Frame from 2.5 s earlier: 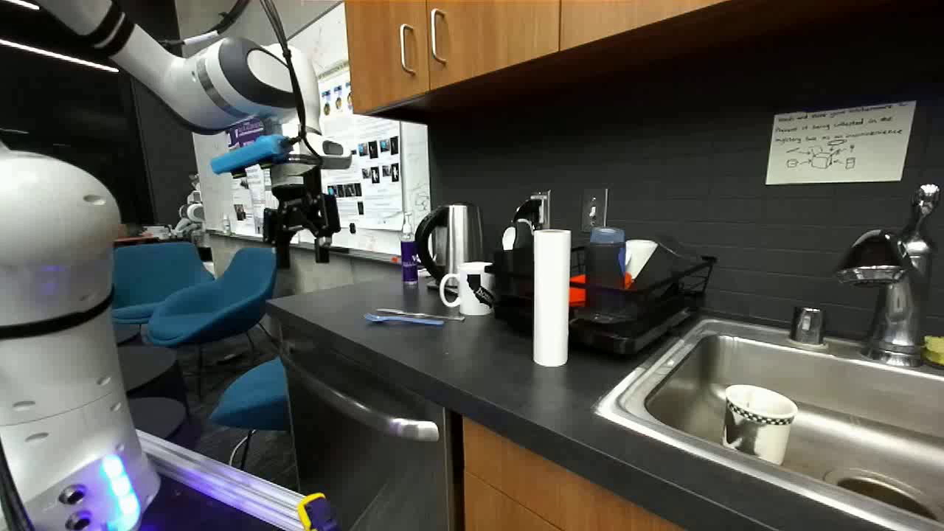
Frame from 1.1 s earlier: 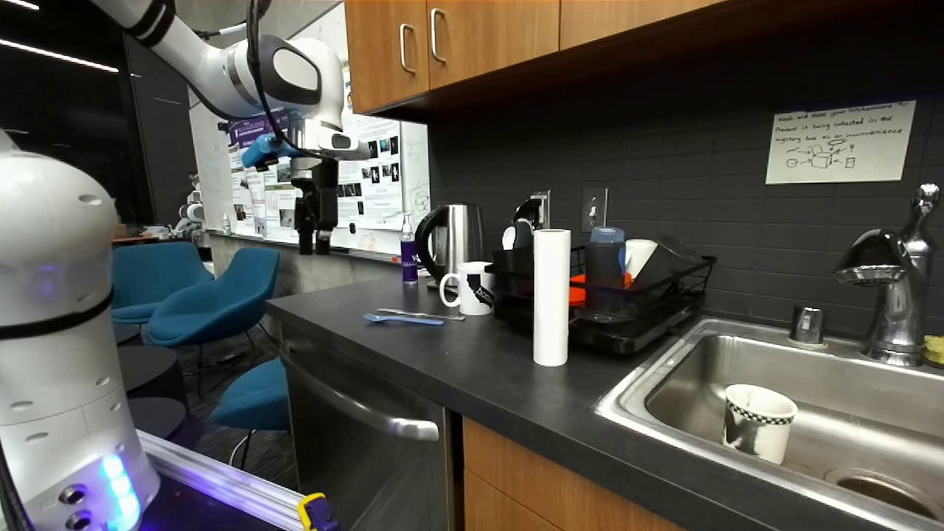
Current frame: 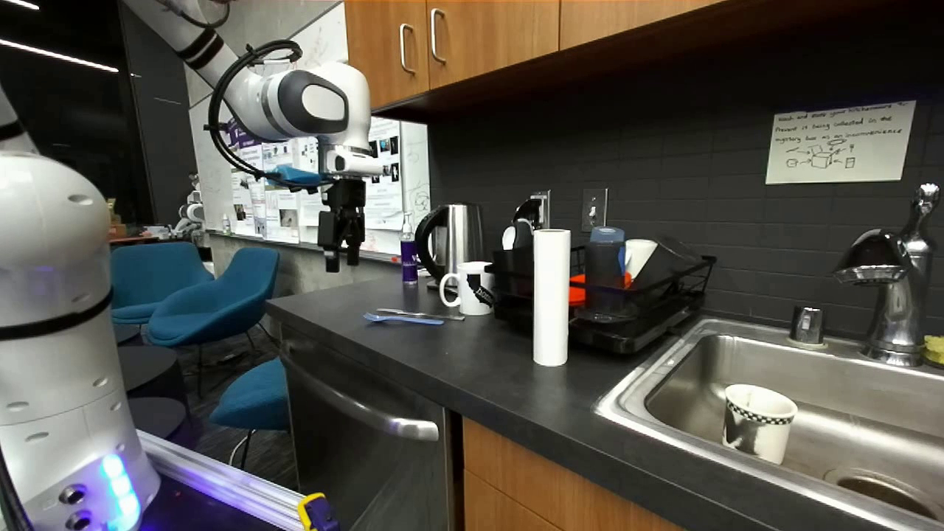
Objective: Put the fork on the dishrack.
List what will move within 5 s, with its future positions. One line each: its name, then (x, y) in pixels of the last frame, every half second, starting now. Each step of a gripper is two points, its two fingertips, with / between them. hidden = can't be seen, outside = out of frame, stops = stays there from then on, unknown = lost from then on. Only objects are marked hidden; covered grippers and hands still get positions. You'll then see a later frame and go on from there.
gripper: (335, 274)/(353, 268) (335, 274)/(354, 268) (335, 274)/(355, 267) (342, 272)/(365, 262) (370, 278)/(390, 269) (401, 292)/(419, 286) (408, 307)/(424, 302) (405, 320)/(418, 314) (392, 326)/(406, 318) (399, 315)/(414, 306) (401, 317)/(417, 309)

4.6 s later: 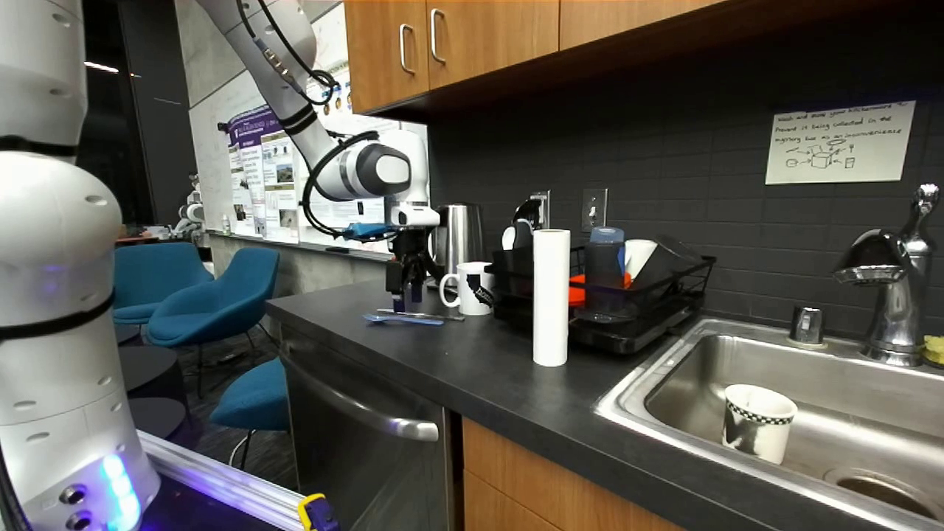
blue plastic fork: (403, 320) (403, 320) (403, 320) (403, 320) (403, 320) (403, 319) (406, 307) (414, 273) (426, 238) (445, 214) (468, 197)
gripper: (401, 314)/(416, 304) (400, 319)/(416, 311) (404, 320)/(420, 312) (408, 326)/(426, 318) (416, 328)/(430, 321) (423, 326)/(427, 324) (423, 318)/(427, 316) (437, 271)/(438, 269) (446, 232)/(446, 230) (468, 200)/(467, 199) (488, 177)/(487, 176)

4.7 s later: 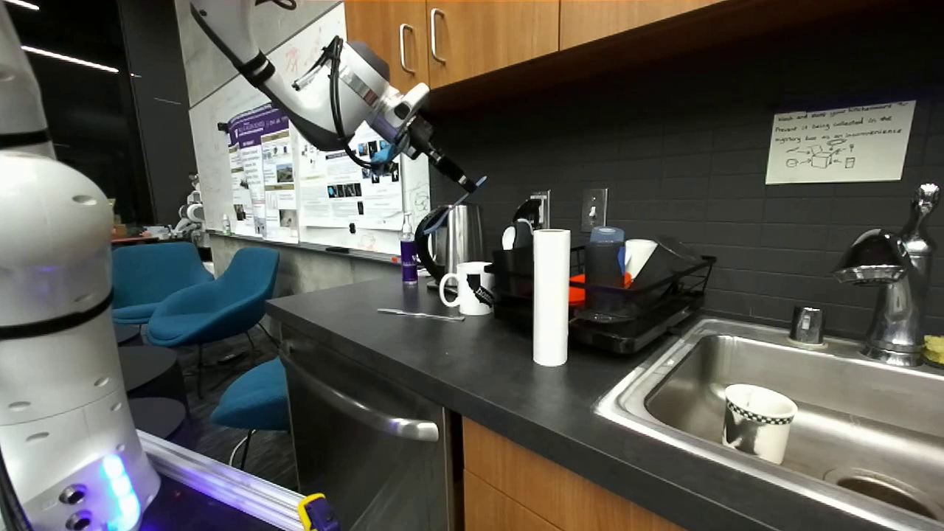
blue plastic fork: (453, 207) (475, 193) (495, 186) (510, 198) (523, 208) (525, 217) (525, 224) (523, 226) (522, 229) (521, 236) (521, 242)
gripper: (475, 191)/(474, 191) (494, 171)/(493, 170) (512, 160)/(511, 160) (524, 177)/(523, 176) (539, 181)/(539, 181) (543, 194)/(543, 193) (540, 203)/(540, 203) (537, 202)/(537, 201) (531, 209)/(530, 209) (506, 226)/(505, 226) (462, 272)/(458, 271)

